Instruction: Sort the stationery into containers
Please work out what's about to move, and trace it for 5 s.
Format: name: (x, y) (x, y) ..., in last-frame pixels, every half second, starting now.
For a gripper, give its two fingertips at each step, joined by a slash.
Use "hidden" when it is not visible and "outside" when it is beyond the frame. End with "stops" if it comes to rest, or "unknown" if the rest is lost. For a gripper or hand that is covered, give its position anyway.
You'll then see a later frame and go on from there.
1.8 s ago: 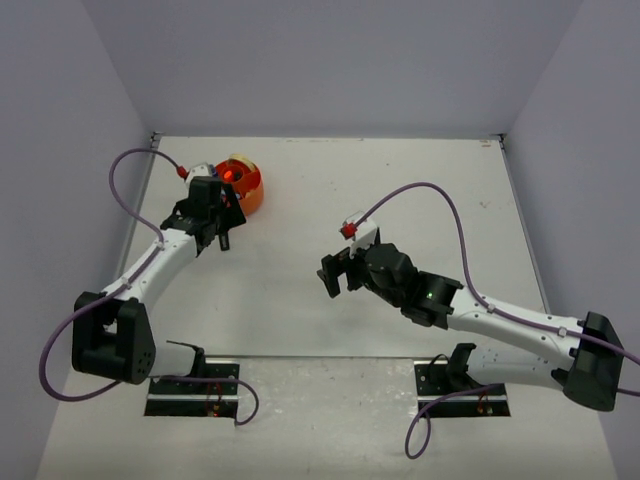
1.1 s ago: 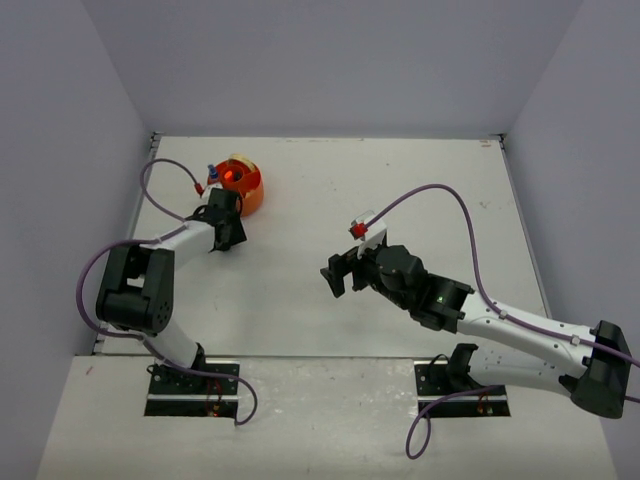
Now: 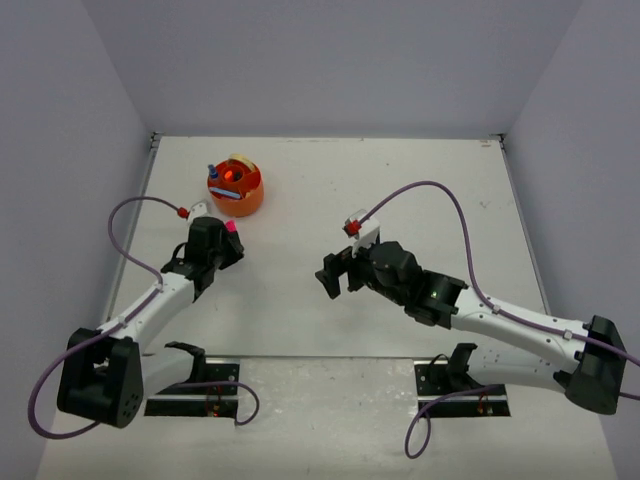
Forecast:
black highlighter with pink cap: (234, 237) (261, 245) (286, 253) (314, 277) (324, 288) (321, 290) (321, 293) (320, 288) (320, 284) stops
robot's left gripper: (235, 251)/(241, 247) (273, 255)/(279, 256) (283, 254)/(288, 257) (277, 219)/(299, 241) (309, 245)/(309, 268) (315, 262)/(315, 268) (320, 255)/(321, 268) stops
robot's right gripper: (316, 272)/(346, 253) (275, 233)/(298, 226) (281, 241)/(284, 240) (305, 261)/(308, 257) (313, 305)/(312, 299) (310, 297)/(309, 292) (311, 296)/(310, 291) (309, 288)/(308, 283) (309, 286)/(309, 282) stops

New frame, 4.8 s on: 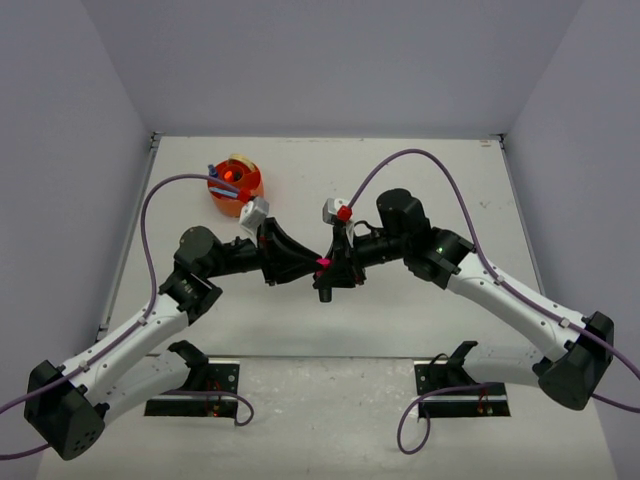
black highlighter with pink cap: (324, 281) (324, 281) (324, 282) (325, 280) (326, 281) (322, 260) (313, 227) (268, 171) hidden hidden hidden
robot's left gripper: (322, 258)/(323, 265) (323, 260)/(323, 264) (324, 258)/(324, 263) (325, 256)/(325, 265) (325, 257)/(325, 261) (322, 249)/(323, 253) (308, 204)/(311, 207) (249, 142)/(254, 141) (214, 126)/(217, 125) (219, 138)/(223, 137) (218, 154)/(225, 152)
robot's right gripper: (313, 284)/(313, 279) (313, 285)/(313, 280) (313, 285)/(313, 280) (313, 282)/(313, 278) (314, 284)/(314, 279) (309, 292)/(309, 263) (310, 267)/(327, 239) (321, 249)/(349, 229) (322, 253)/(349, 233) (319, 256)/(345, 236) (317, 260)/(342, 239)

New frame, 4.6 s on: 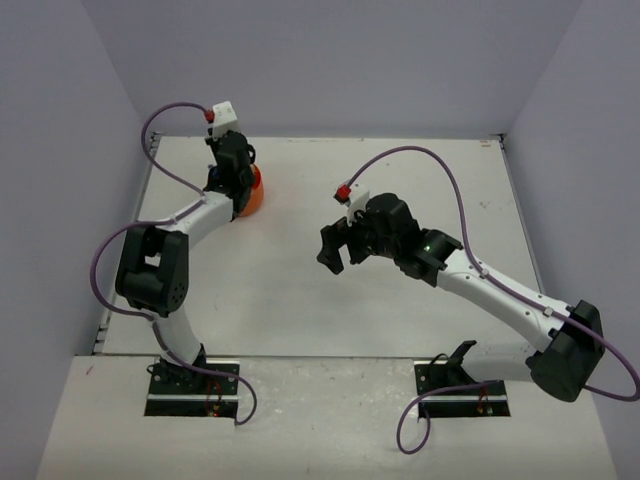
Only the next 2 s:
robot's left gripper: (219, 138)/(223, 137) (218, 155)/(226, 152) (188, 137)/(224, 120) (169, 202)/(208, 189) (163, 241)/(201, 228)
robot's right gripper: (319, 257)/(345, 237) (317, 260)/(342, 240) (320, 253)/(348, 235) (409, 206)/(452, 207) (437, 234)/(479, 237)

